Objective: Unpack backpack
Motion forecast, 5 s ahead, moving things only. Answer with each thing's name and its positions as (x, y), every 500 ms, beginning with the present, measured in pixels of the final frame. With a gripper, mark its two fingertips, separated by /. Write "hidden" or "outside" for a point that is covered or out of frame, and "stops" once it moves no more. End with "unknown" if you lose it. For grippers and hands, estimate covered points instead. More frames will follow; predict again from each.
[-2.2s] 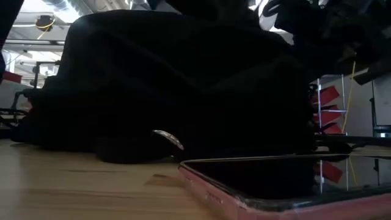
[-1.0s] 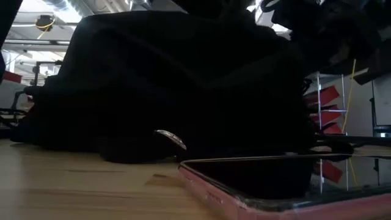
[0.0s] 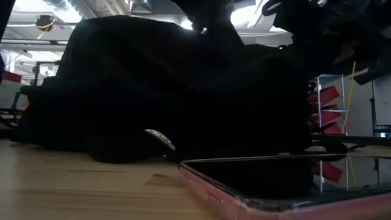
black backpack: (171, 92) (172, 90) (173, 89) (173, 86) (172, 82) (173, 85) (174, 88) (174, 90) stops
left gripper: (235, 59)/(229, 60) (230, 53)/(224, 55) (225, 48)/(219, 49) (225, 41)/(219, 42) (229, 32)/(223, 33) (236, 38)/(229, 39) (243, 44)/(236, 45) (236, 47)/(228, 47) (220, 49)/(211, 47) (221, 49)/(213, 48) (229, 42)/(220, 42)
right gripper: (293, 82)/(299, 86) (294, 81)/(300, 84) (295, 79)/(301, 82) stops

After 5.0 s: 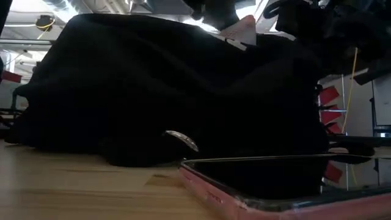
black backpack: (172, 91) (172, 91) (173, 87) (174, 83) stops
left gripper: (229, 42)/(220, 42) (229, 29)/(219, 26) (238, 30)/(212, 27) (247, 30)/(206, 27) (242, 31)/(205, 28) (231, 30)/(205, 28) (228, 29)/(214, 29) (229, 31)/(222, 32) stops

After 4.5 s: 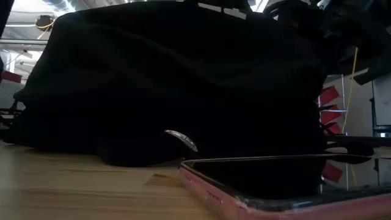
left gripper: (230, 31)/(224, 31) (227, 31)/(221, 32) (225, 32)/(219, 33) (222, 32)/(216, 32) (214, 30)/(208, 31) (203, 29)/(197, 30) (204, 32)/(197, 32) (217, 38)/(198, 36) (225, 30)/(204, 29) (223, 22)/(213, 23) (220, 22)/(214, 23)
right gripper: (296, 76)/(302, 79) (296, 76)/(302, 79) (296, 76)/(302, 79) (295, 77)/(301, 80) (294, 77)/(301, 80) (290, 81)/(296, 84) (294, 68)/(300, 72) (295, 64)/(302, 67) (297, 62)/(303, 65) stops

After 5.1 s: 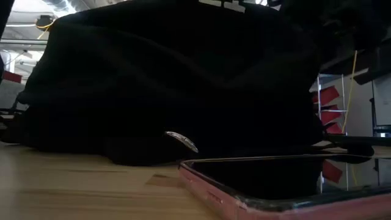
black backpack: (172, 81) (172, 83) (171, 85) (175, 86) (193, 84) (206, 81) (219, 78) (221, 80) (219, 82) (216, 82) (233, 86)
left gripper: (220, 23)/(214, 23) (212, 26)/(206, 27) (204, 31)/(198, 32) (203, 34)/(196, 35) (206, 34)/(200, 34) (206, 24)/(198, 25) (205, 15)/(196, 16) (180, 22)/(168, 21) (123, 42)/(113, 42) (93, 53)/(87, 53) (93, 59)/(88, 58)
right gripper: (298, 62)/(304, 65) (298, 62)/(304, 65) (298, 62)/(304, 65) (301, 59)/(307, 62) (312, 47)/(318, 50) (323, 45)/(329, 48) (334, 43)/(340, 46) (337, 44)/(343, 47) (337, 45)/(343, 48) (335, 45)/(341, 48) (344, 53)/(350, 56)

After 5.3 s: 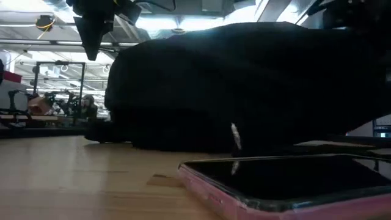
black backpack: (246, 87) (259, 87) (272, 86) (278, 85) (266, 88) (208, 89) (182, 92) (184, 93) (184, 92) stops
left gripper: (95, 60)/(90, 60) (97, 61)/(92, 60) (99, 61)/(94, 61) (111, 56)/(106, 54) (163, 33)/(157, 29) (179, 32)/(169, 31) (170, 49)/(150, 51) (170, 48)/(154, 50) (157, 41)/(149, 43) (153, 38)/(147, 40) (159, 31)/(152, 33)
right gripper: (351, 58)/(357, 61) (367, 51)/(373, 54) (380, 46)/(386, 49) outside (365, 42)/(374, 45) (312, 37)/(324, 39) (270, 31)/(291, 29) (274, 50)/(306, 55) (269, 25)/(293, 30) (273, 18)/(292, 14) (274, 26)/(291, 23)

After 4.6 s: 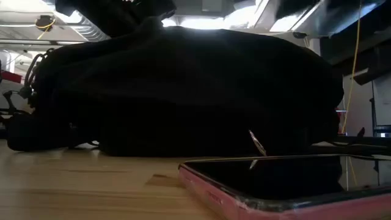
black backpack: (185, 92) (185, 89) (185, 86) (198, 78) (229, 64) (249, 51) (258, 47) (265, 70) (270, 87) stops
left gripper: (153, 38)/(147, 40) (160, 29)/(154, 31) (168, 20)/(161, 22) (172, 15)/(165, 16) outside outside outside outside outside (164, 98)/(156, 99) (173, 100)/(160, 103)
right gripper: (275, 18)/(293, 12) (274, 28)/(291, 26) (273, 37)/(289, 39) (272, 43)/(287, 48) outside outside outside outside (247, 34)/(255, 37) stops

